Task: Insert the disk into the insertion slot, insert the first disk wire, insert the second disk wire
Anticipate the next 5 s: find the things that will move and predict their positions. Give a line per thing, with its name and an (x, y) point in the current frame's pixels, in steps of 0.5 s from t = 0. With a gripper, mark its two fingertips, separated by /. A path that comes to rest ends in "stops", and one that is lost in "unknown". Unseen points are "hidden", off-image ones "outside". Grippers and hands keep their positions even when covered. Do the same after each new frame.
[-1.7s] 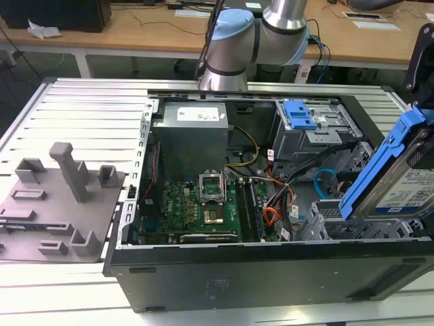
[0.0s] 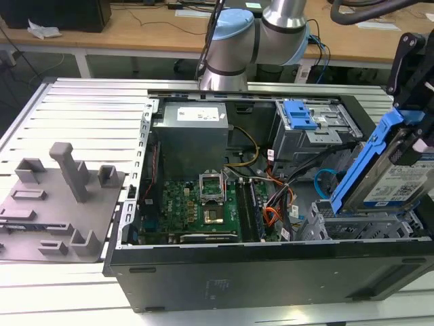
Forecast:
hard disk in blue caddy: (399, 166) (395, 167) (391, 167) (387, 168) (383, 169) (380, 172) (377, 176) (375, 180) (372, 183) (370, 186) (369, 188)
gripper: (389, 138)/(402, 155) (387, 136)/(399, 152) (382, 141)/(394, 158) (377, 142)/(388, 159) (373, 143)/(384, 160) (371, 147)/(382, 163) (368, 152)/(378, 168) (366, 155)/(376, 171) (363, 158)/(373, 174) (362, 160)/(372, 176) (361, 162)/(370, 178)

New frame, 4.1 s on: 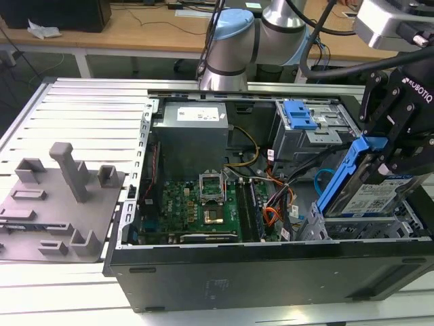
hard disk in blue caddy: (372, 184) (370, 186) (369, 188) (368, 190) (360, 202) (343, 225) (340, 229) stops
gripper: (363, 158)/(373, 174) (362, 161)/(371, 177) (361, 162)/(370, 178) (359, 164)/(369, 180) (358, 166)/(367, 182) (358, 165)/(368, 182) (358, 165)/(368, 183) (362, 173)/(363, 174) (362, 174)/(362, 174) (372, 174)/(372, 174) (375, 178)/(376, 179)

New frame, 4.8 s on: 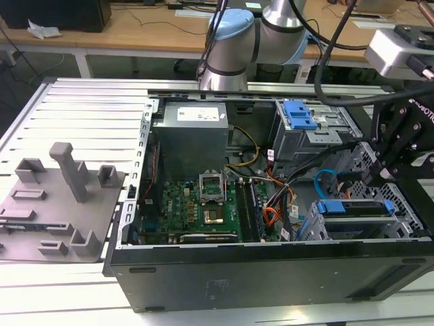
gripper: (374, 177)/(374, 177) (375, 182)/(375, 183) (375, 183)/(375, 183) (375, 183)/(375, 183) (380, 183)/(380, 183) (388, 182)/(388, 183) (391, 179)/(392, 179) (392, 178)/(393, 179) (387, 170)/(398, 185) (382, 162)/(391, 176) (378, 156)/(387, 170)

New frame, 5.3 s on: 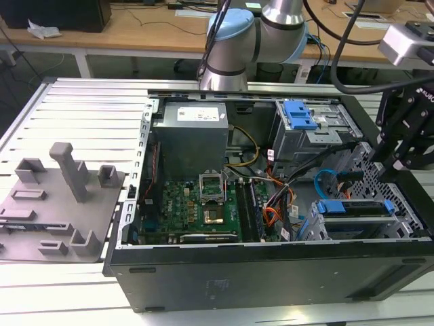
gripper: (377, 157)/(386, 171) (376, 159)/(384, 173) (366, 161)/(374, 175) (358, 162)/(366, 175) (353, 167)/(361, 179) (352, 169)/(359, 182) (354, 173)/(357, 178) (354, 174)/(357, 178) (354, 173)/(358, 181) (357, 178)/(362, 186) (359, 183)/(362, 187)

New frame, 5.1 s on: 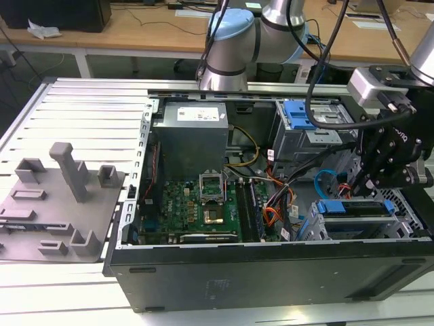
multicoloured power cable with black connector: (351, 190) (356, 192) (359, 194) stops
gripper: (360, 183)/(362, 187) (366, 188)/(368, 192) (370, 189)/(372, 193) (369, 189)/(372, 193) (371, 192)/(374, 196) (371, 193)/(373, 198) (371, 194)/(373, 198) (373, 188)/(377, 196) (381, 184)/(381, 184) (377, 183)/(377, 183) (368, 183)/(368, 184)

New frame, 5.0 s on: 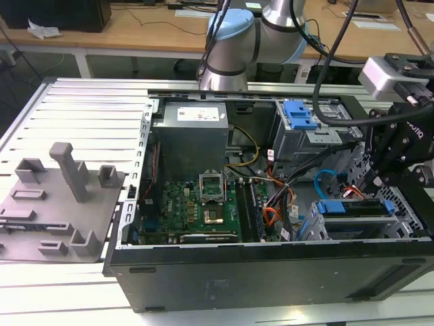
gripper: (368, 183)/(368, 184) (368, 183)/(368, 184) (368, 183)/(368, 184) (367, 183)/(368, 184) (364, 178)/(371, 189) (359, 170)/(365, 180) (357, 169)/(364, 179) (349, 169)/(355, 179) (347, 168)/(353, 178) (343, 167)/(349, 177) (338, 170)/(344, 180)

